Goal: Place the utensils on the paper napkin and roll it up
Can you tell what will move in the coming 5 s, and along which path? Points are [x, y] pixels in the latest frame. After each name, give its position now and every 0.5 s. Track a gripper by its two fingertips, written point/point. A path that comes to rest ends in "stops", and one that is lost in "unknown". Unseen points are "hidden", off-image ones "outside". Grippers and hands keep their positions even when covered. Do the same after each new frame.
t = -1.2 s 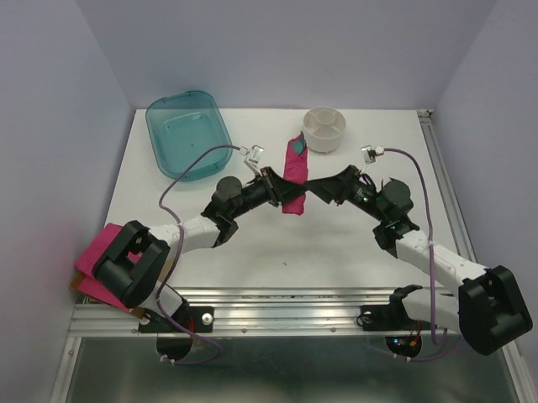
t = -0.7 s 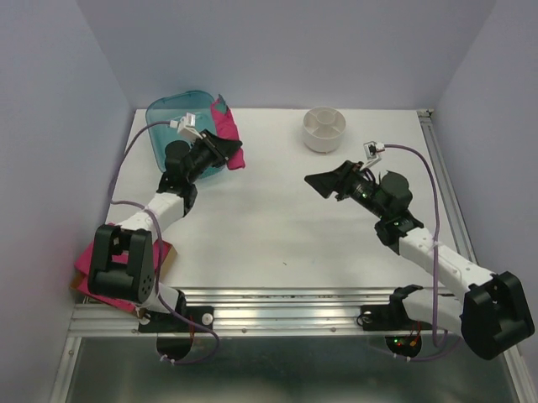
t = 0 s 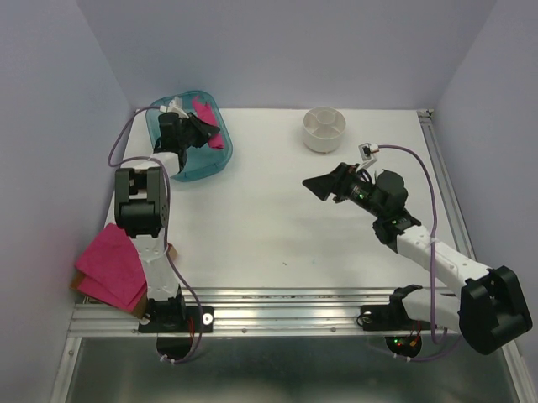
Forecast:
rolled pink napkin with utensils: [208, 123] [206, 129] [208, 136] stops
robot's left gripper: [216, 130]/[217, 129] [214, 137]/[215, 135] [217, 144]/[218, 142] [213, 144]/[216, 141] [210, 145]/[216, 140] [206, 145]/[213, 139] [200, 147]/[212, 138] [205, 145]/[219, 137] [202, 146]/[219, 137] [193, 136]/[214, 126] [181, 148]/[205, 136]
robot's right gripper: [303, 180]/[316, 179] [302, 181]/[315, 180] [301, 182]/[314, 181] [301, 182]/[314, 181] [301, 182]/[313, 180] [301, 182]/[313, 181] [300, 183]/[312, 181] [300, 182]/[312, 181] [300, 183]/[312, 181] [300, 181]/[313, 180] [312, 179]/[331, 178]

